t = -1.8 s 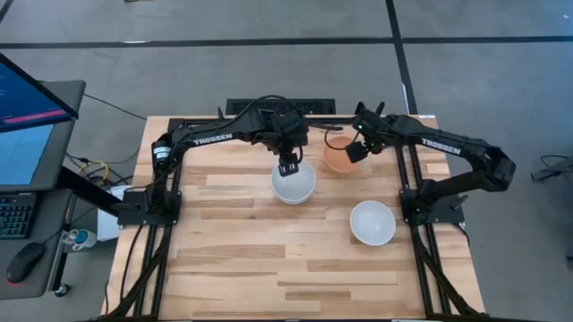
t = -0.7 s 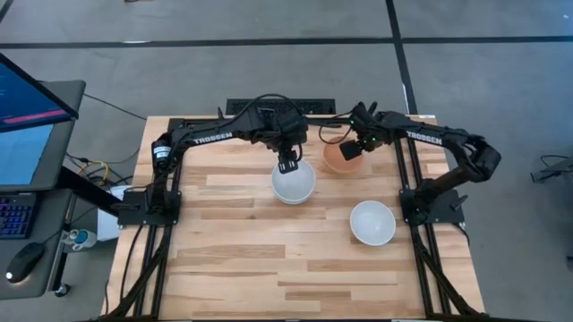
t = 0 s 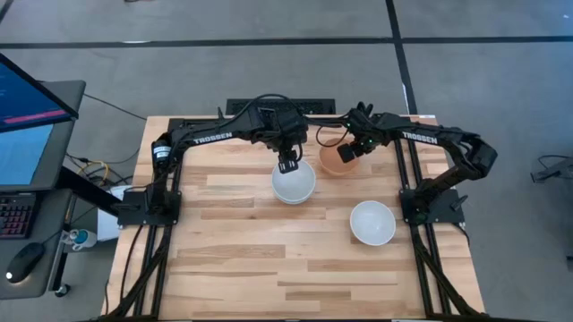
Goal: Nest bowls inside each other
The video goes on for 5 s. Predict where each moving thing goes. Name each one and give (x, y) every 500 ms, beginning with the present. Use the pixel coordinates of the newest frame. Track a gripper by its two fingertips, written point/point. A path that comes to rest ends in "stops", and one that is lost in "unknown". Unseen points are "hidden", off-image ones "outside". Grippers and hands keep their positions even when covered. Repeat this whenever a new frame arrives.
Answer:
orange bowl: (339, 158) (340, 160) (337, 161) (332, 148) (315, 155) (299, 162) (288, 176) (283, 185) stops
stack of white bowls: (294, 182) (294, 182) (294, 182) (294, 182) (290, 185) (285, 189) stops
robot's left gripper: (291, 144)/(294, 154) (289, 145)/(292, 156) (285, 148)/(287, 157) (260, 147)/(262, 152) (248, 163)/(250, 167) (239, 155)/(241, 159) (231, 154)/(234, 158) stops
robot's right gripper: (355, 152)/(357, 151) (355, 152)/(355, 152) (353, 153)/(353, 152) (349, 137)/(349, 137) (332, 141)/(332, 141) (312, 143)/(313, 142) (304, 157)/(305, 157) (298, 167)/(299, 166) (295, 169)/(297, 167) (294, 170)/(303, 162) (295, 168)/(296, 167)

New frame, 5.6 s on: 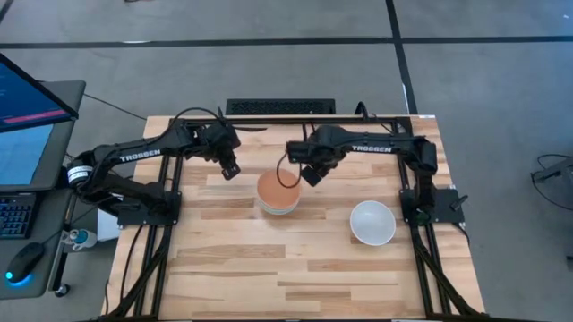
white bowl: (372, 223) (372, 223) (372, 223) (372, 223) (373, 223) (374, 223) (373, 224) (373, 224) (373, 224) (370, 224) (359, 219)
robot's right gripper: (325, 169)/(333, 160) (339, 174)/(351, 167) (373, 196)/(384, 191) (382, 209)/(392, 202) (379, 215)/(388, 209) (377, 212)/(387, 207) (381, 211)/(391, 204) (379, 214)/(389, 207) (380, 213)/(389, 208) (381, 213)/(389, 208) (377, 213)/(378, 212)

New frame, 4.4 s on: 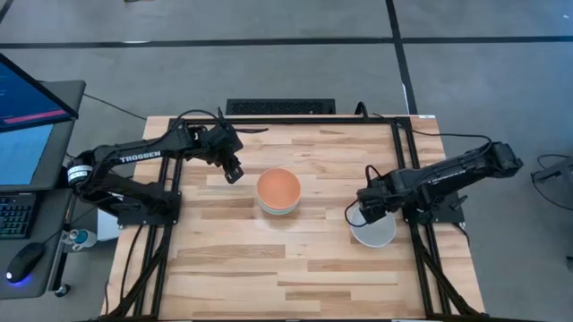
white bowl: (372, 224) (361, 220) (350, 215) (327, 204) (305, 183) (284, 186) (280, 185) (279, 188) stops
robot's left gripper: (239, 159)/(241, 163) (239, 159)/(241, 163) (239, 159)/(241, 163) (239, 158)/(241, 161) (238, 158)/(240, 161) (236, 153)/(238, 157) (229, 146)/(231, 150) (230, 145)/(233, 149) (230, 145)/(233, 149) (230, 144)/(232, 148) (235, 144)/(237, 148)
robot's right gripper: (380, 213)/(390, 207) (383, 211)/(383, 211) (365, 208)/(366, 208) (344, 192)/(344, 192) (323, 169)/(323, 168) (297, 170)/(298, 169) (294, 172)/(295, 171) (294, 173)/(295, 171) (291, 174)/(295, 170) (293, 172)/(303, 162) (291, 153)/(299, 144)

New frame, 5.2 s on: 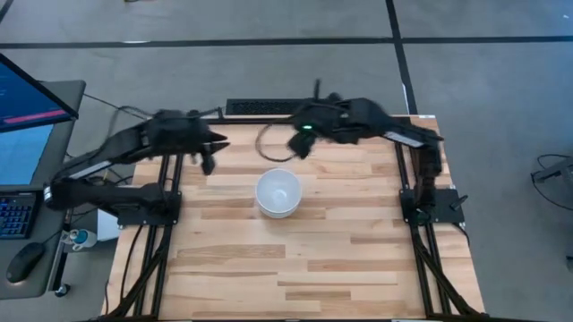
robot's left gripper: (229, 137)/(231, 142) (180, 134)/(182, 137) (208, 144)/(209, 146) (208, 142)/(209, 144) (211, 156)/(211, 161) (208, 154)/(208, 158) (212, 146)/(213, 149) (219, 156)/(221, 159) (216, 153)/(219, 156) stops
robot's right gripper: (300, 129)/(308, 120) (349, 110)/(360, 102) (359, 123)/(371, 120) (343, 133)/(356, 128) (347, 143)/(360, 140) (381, 136)/(393, 132) (415, 121)/(425, 119) (400, 138)/(409, 135) (392, 146)/(401, 144) (393, 145)/(404, 141) (392, 146)/(400, 145)

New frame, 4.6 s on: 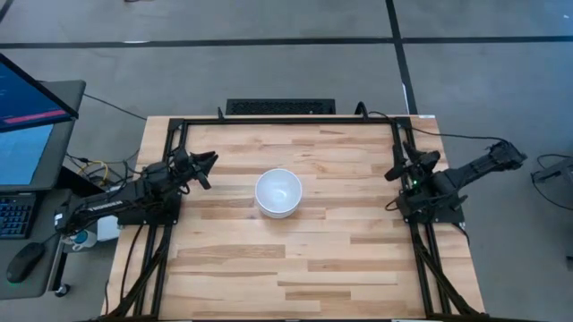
robot's left gripper: (216, 152)/(218, 155) (214, 150)/(217, 153) (214, 150)/(216, 153) (213, 149)/(216, 152) (213, 149)/(216, 152) (214, 149)/(216, 152) (226, 175)/(226, 179) (226, 180)/(225, 185) (225, 171)/(225, 175) stops
robot's right gripper: (393, 146)/(403, 142) (390, 147)/(398, 145) (382, 173)/(383, 168) (388, 157)/(393, 150) (379, 180)/(379, 169) (360, 218)/(364, 211) (329, 212)/(327, 200) (321, 194)/(318, 182) (349, 175)/(345, 163) (380, 178)/(370, 168) (368, 163)/(366, 154)

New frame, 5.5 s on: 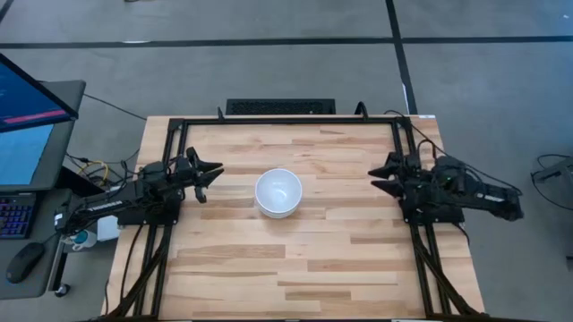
robot's left gripper: (223, 164)/(224, 169) (223, 164)/(224, 169) (225, 181)/(224, 187) (226, 180)/(226, 185) (226, 176)/(226, 180) stops
robot's right gripper: (371, 182)/(368, 172) (368, 191)/(363, 180) (365, 192)/(361, 181) stops

